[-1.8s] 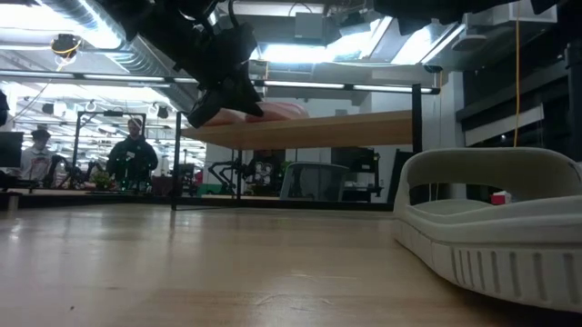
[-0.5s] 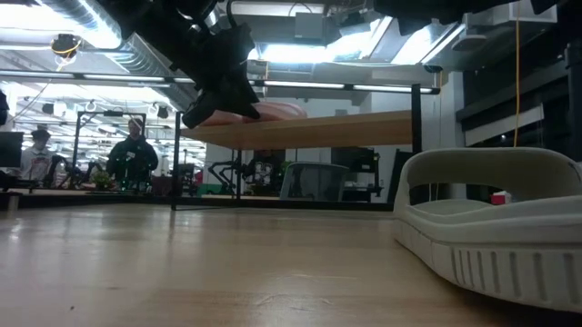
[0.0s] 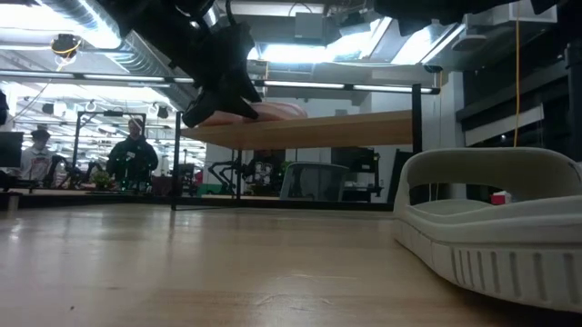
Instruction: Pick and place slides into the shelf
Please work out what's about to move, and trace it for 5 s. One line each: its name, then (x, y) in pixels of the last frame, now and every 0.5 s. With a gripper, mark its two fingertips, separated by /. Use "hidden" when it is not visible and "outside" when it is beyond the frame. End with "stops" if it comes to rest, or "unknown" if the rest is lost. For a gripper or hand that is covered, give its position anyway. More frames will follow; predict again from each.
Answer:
robot's left gripper: (260, 104)/(255, 116) (257, 90)/(253, 103) (233, 41)/(227, 48) (192, 9)/(178, 7) (165, 37)/(148, 34) (142, 43)/(121, 38) (140, 48)/(118, 44) (139, 51)/(117, 46) (144, 55)/(125, 51) stops
robot's right gripper: outside outside outside outside outside outside (437, 13)/(437, 13) (451, 28)/(453, 34) (466, 52)/(473, 71) (415, 21)/(429, 56) outside/(482, 20)

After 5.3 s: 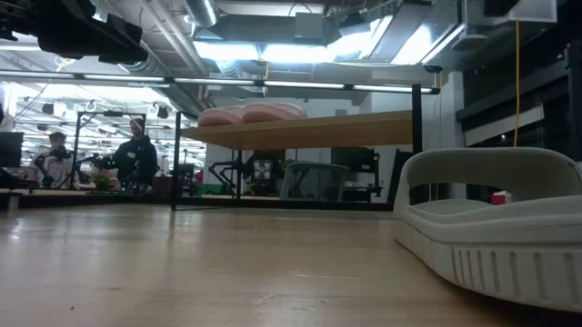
robot's right gripper: outside (494, 24)/(497, 41) (514, 89)/(509, 93) (508, 53)/(503, 79) (509, 73)/(506, 85) (480, 45)/(483, 73) (464, 64)/(469, 83) (463, 110)/(465, 113) (496, 145)/(489, 139) (488, 171)/(485, 161) (465, 172)/(467, 162)

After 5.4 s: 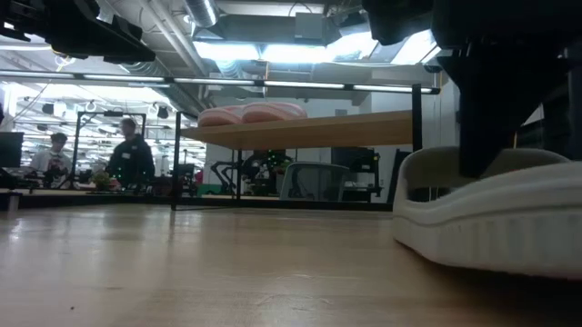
white slide sandal: (495, 213) (493, 205) (484, 182) (440, 86) (390, 61) (340, 37) (336, 26) (361, 39) (358, 57) (347, 70) (346, 76)
robot's right gripper: (467, 171)/(469, 162) (467, 165)/(467, 164) (465, 151)/(465, 150) (420, 63)/(420, 63) outside (327, 10)/(328, 10) outside (368, 15)/(369, 14) (362, 48)/(362, 48) (351, 60)/(352, 60) (355, 71)/(356, 70)

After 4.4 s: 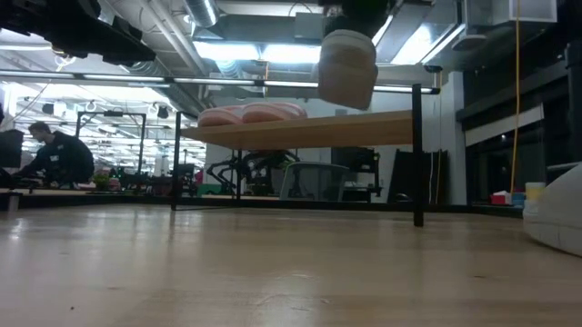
white slide sandal: (347, 69) (346, 75) (345, 80) (342, 85) (338, 90) (334, 94) (332, 97) (330, 98) (326, 99) (321, 101) (321, 101)
robot's right gripper: (351, 60)/(351, 59) (355, 69)/(355, 68) (352, 74)/(353, 74) (349, 77)/(350, 76) (347, 82)/(347, 81) (341, 94)/(341, 94) (333, 92)/(333, 91) (331, 94)/(333, 92) (329, 94)/(332, 92) (326, 96)/(334, 89) (328, 73)/(338, 68)

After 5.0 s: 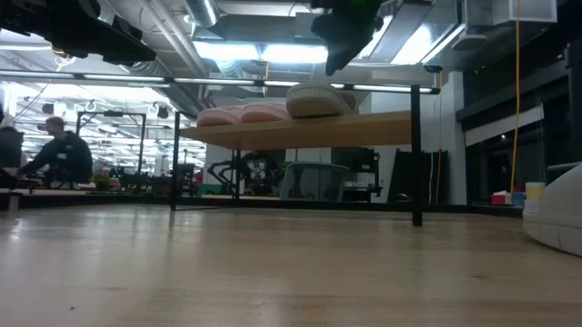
robot's right gripper: (328, 73)/(338, 68) (326, 61)/(336, 57) (323, 58)/(333, 57) (320, 58)/(332, 60) (317, 55)/(329, 58) (313, 46)/(323, 50) (365, 18)/(370, 22) (495, 5)/(484, 19) outside/(508, 9) (575, 21)/(548, 40) outside

